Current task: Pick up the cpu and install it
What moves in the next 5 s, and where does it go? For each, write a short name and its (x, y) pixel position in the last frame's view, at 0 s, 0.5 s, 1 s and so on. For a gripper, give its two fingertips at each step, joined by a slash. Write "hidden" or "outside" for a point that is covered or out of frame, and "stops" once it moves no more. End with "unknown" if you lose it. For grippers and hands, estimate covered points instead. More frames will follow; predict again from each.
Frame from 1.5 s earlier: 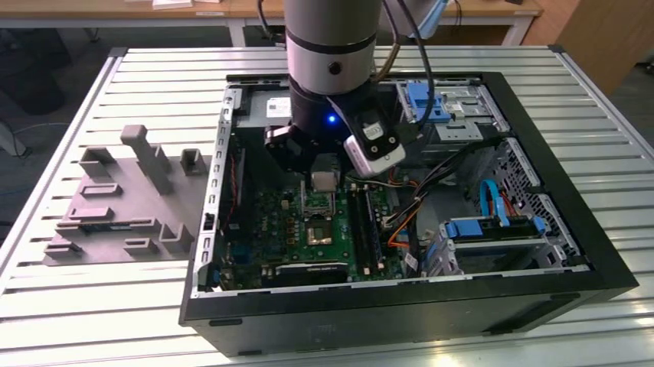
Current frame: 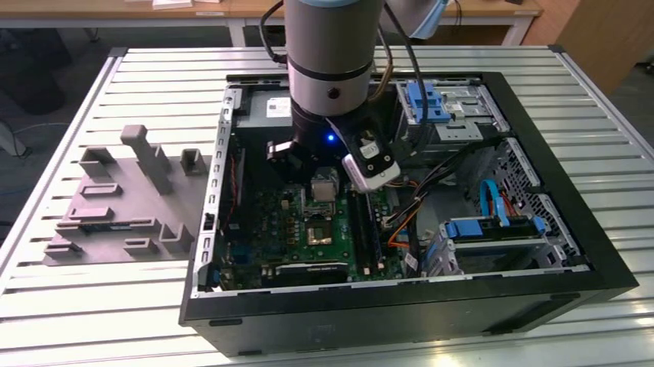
square silver CPU: (323, 192) (323, 194) (323, 196) (323, 198) (323, 202) (323, 208) (321, 215) (321, 220) (320, 223) stops
gripper: (340, 195)/(314, 197) (340, 195)/(314, 197) (340, 197)/(314, 199) (340, 200)/(314, 202) (340, 205)/(315, 207) (341, 214)/(315, 216) (340, 221)/(314, 223) (338, 223)/(313, 225) (338, 226)/(313, 228) (337, 229)/(313, 231) (336, 231)/(311, 233)

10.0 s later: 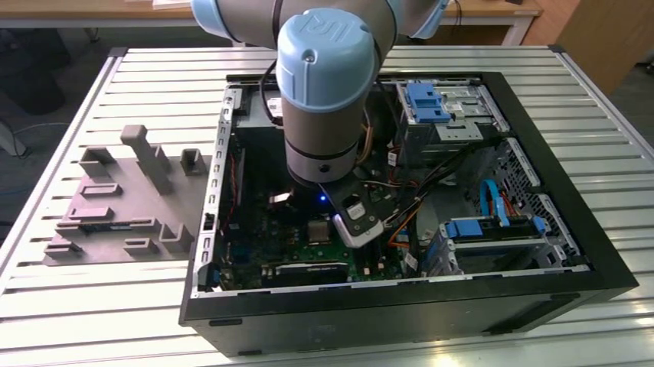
gripper: (335, 234)/(310, 235) (334, 234)/(312, 236) (334, 235)/(312, 236) (334, 235)/(312, 236) (336, 234)/(310, 236) (336, 234)/(310, 236) (336, 233)/(310, 235) (336, 230)/(309, 232) (332, 228)/(313, 229) (326, 228)/(319, 228) (323, 228)/(322, 228)

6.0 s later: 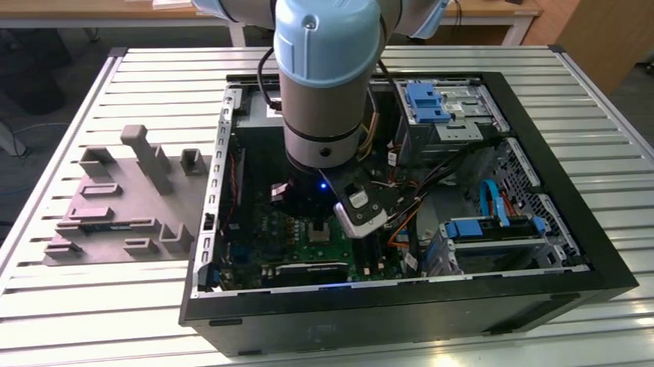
gripper: (323, 228)/(322, 228) (323, 227)/(322, 227) (323, 223)/(322, 223) (322, 218)/(322, 218) (323, 216)/(322, 216) (323, 216)/(322, 216) (322, 217)/(322, 217) (322, 217)/(322, 217) (326, 217)/(326, 217) stops

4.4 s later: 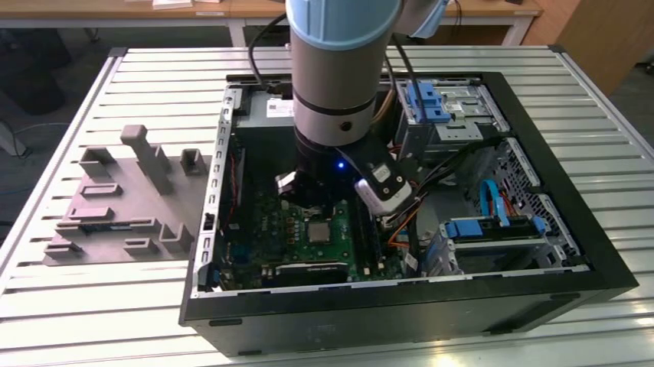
gripper: (329, 216)/(329, 216) (331, 216)/(330, 216) (332, 216)/(331, 216) (332, 216)/(332, 216) (332, 216)/(332, 216) (332, 216)/(332, 216) (332, 217)/(331, 217) (331, 214)/(331, 214) (330, 205)/(330, 205) (330, 205)/(330, 205) (337, 204)/(337, 204)

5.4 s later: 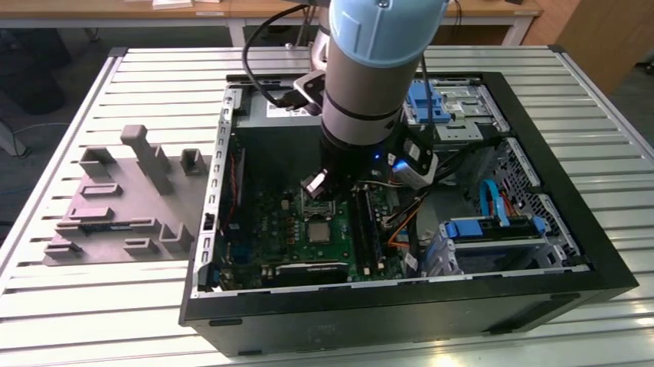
gripper: (343, 199)/(342, 199) (344, 195)/(344, 195) (344, 196)/(344, 196) (344, 196)/(344, 196) (345, 195)/(344, 195) (345, 191)/(345, 192) (345, 188)/(345, 188) stops

